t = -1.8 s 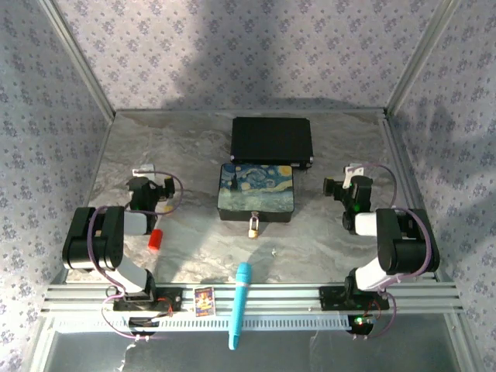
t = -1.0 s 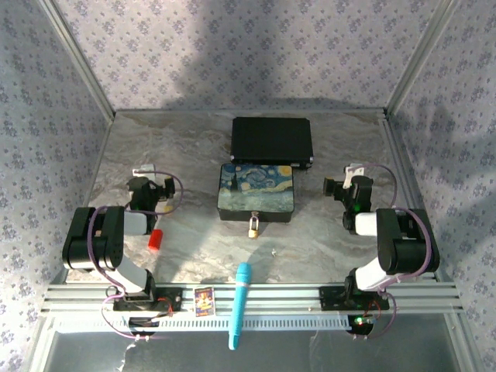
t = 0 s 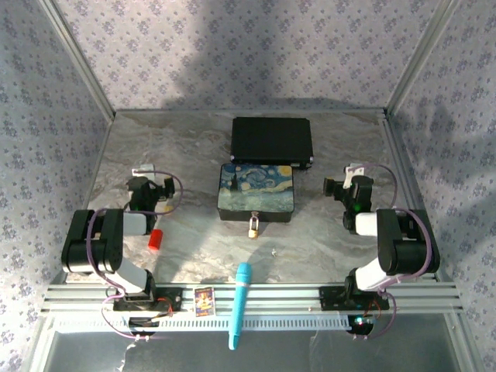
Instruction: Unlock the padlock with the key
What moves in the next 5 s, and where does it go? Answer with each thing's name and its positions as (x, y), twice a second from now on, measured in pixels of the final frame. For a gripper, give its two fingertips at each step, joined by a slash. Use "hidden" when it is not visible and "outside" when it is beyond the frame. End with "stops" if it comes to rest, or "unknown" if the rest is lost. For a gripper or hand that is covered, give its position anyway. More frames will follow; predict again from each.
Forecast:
small silver key: (274, 253) (274, 253) (274, 253) hidden hidden hidden hidden hidden hidden hidden (238, 219)
robot's left gripper: (140, 182)/(166, 178) (126, 177)/(152, 166) (165, 187)/(184, 174) (207, 210)/(227, 203) (224, 218)/(244, 212) (223, 218)/(243, 211) (221, 218)/(243, 213) (235, 220)/(250, 208) (245, 227)/(252, 205) (243, 221)/(245, 202) (236, 217)/(237, 210)
robot's right gripper: (331, 178)/(357, 180) (342, 162)/(370, 168) (313, 193)/(334, 199) (284, 238)/(303, 238) (271, 248)/(282, 246) (271, 252)/(277, 251) (276, 253)/(276, 253) (277, 240)/(277, 240) (256, 217)/(256, 217) (237, 215)/(237, 215) (240, 215)/(240, 215)

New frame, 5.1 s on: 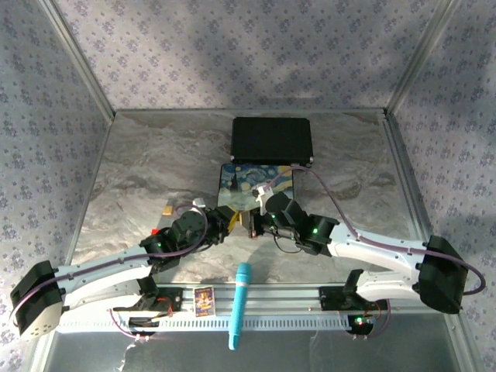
small silver key: (238, 219) (239, 221) hidden hidden (237, 219) (235, 218) (235, 212) (237, 204) (238, 198) stops
robot's left gripper: (236, 216)/(237, 211) (233, 220)/(236, 207) (240, 224)/(242, 201) (237, 216)/(237, 203) (235, 214)/(235, 211) (235, 214)/(235, 214) (234, 197)/(234, 197) (239, 191)/(239, 191) stops
robot's right gripper: (241, 215)/(241, 215) (243, 217)/(243, 217) (237, 215)/(237, 215) (232, 216)/(232, 216) (237, 216)/(237, 216) (240, 216)/(240, 216) (245, 201)/(257, 199) (242, 202)/(246, 201) (240, 200)/(241, 199) stops

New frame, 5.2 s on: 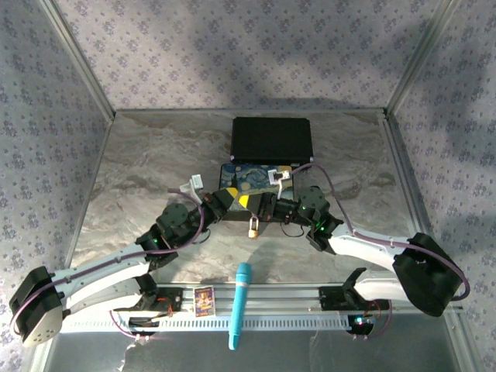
small silver key: (238, 197) (236, 199) (236, 199) (251, 198) (264, 212) (278, 225) (280, 229) (278, 230) (278, 231) (277, 230) (274, 230)
robot's left gripper: (236, 191)/(236, 191) (236, 191)/(236, 191) (235, 192)/(235, 192) (222, 200)/(237, 188) (237, 219)/(254, 217) (242, 225)/(258, 223) (250, 227)/(262, 226) (255, 228)/(259, 227) (259, 226)/(261, 226) (262, 221)/(263, 220) (259, 221)/(260, 220)
robot's right gripper: (240, 198)/(240, 198) (237, 201)/(238, 201) (239, 201)/(239, 201) (254, 201)/(254, 201) (280, 222)/(280, 222) (283, 229)/(283, 229) (284, 231)/(284, 231) (284, 232)/(284, 232) (278, 235)/(278, 235) (279, 238)/(279, 238) (276, 234)/(276, 234)

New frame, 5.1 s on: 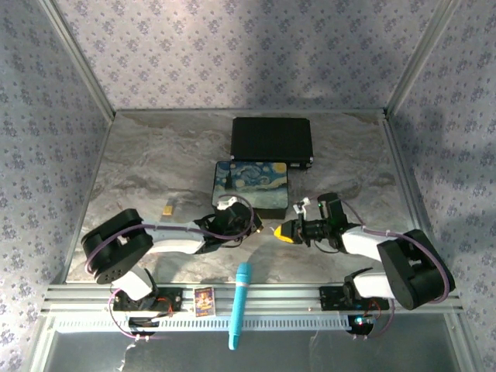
small silver key: (273, 230) (267, 233) (266, 227) (266, 223) (267, 221) (267, 219) (266, 218) (265, 219) (265, 222) (265, 226) (263, 227)
brass padlock: (255, 226) (256, 219) (257, 217) (258, 216) (259, 215) (259, 214) (259, 212) (258, 214) (258, 218) (257, 222) (256, 222)
robot's left gripper: (257, 222)/(259, 220) (256, 214)/(258, 213) (258, 212)/(259, 211) (259, 211)/(260, 210) (260, 211)/(261, 209) (261, 209)/(262, 208) (260, 209)/(261, 208) (260, 209)/(261, 208) (258, 211)/(259, 210) (258, 218)/(259, 217) (256, 221)/(257, 220)
robot's right gripper: (275, 234)/(275, 234) (270, 237)/(270, 237) (268, 228)/(268, 228) (269, 225)/(269, 225) (270, 223)/(270, 224) (270, 221)/(270, 221) (270, 219)/(270, 219) (267, 217)/(267, 217) (264, 217)/(265, 219) (270, 231)/(280, 234) (267, 229)/(279, 220)

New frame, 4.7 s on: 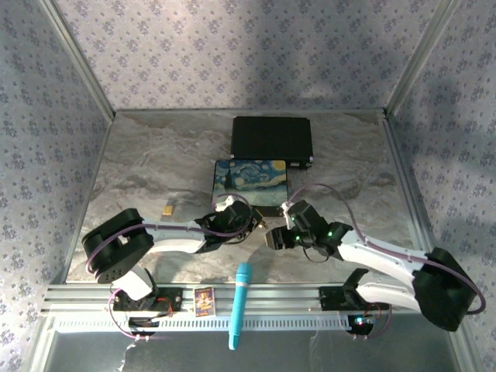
robot's right gripper: (269, 237)/(283, 233) (265, 230)/(274, 220) (262, 235)/(268, 227) (261, 232)/(263, 229) (262, 230)/(262, 230) (266, 227)/(266, 226) (265, 230)/(268, 227) (266, 227)/(266, 226) stops

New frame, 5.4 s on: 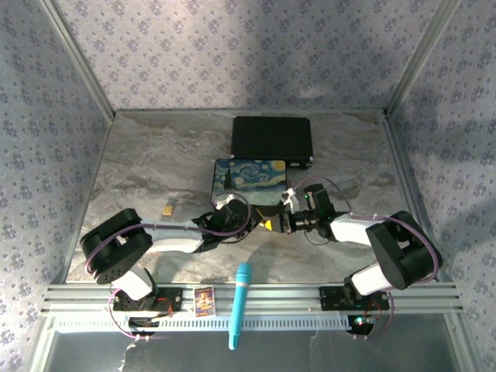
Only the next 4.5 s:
small silver key: (264, 226) (263, 226) (266, 229) (263, 234) (253, 235) (244, 234) (243, 232) (239, 231) stops
brass padlock: (257, 221) (256, 221) (258, 223) (256, 227) (248, 228) (241, 226) (240, 224) (236, 223) stops
Starry Night tin box: (250, 188) (248, 188) (250, 189) (251, 190) (247, 189) (242, 187) (241, 185) stops
robot's left gripper: (260, 219)/(261, 218) (258, 220)/(259, 219) (261, 221)/(262, 220) (258, 224)/(259, 223) (248, 226)/(249, 225) (239, 223)/(240, 223) (240, 223)/(241, 223) (237, 222)/(239, 222) (227, 218)/(229, 218) (230, 218)/(233, 218)
robot's right gripper: (268, 223)/(270, 223) (266, 224)/(269, 223) (272, 217)/(280, 215) (282, 199)/(295, 199) (274, 189)/(288, 189) (270, 189)/(284, 189) (269, 189)/(282, 189) stops

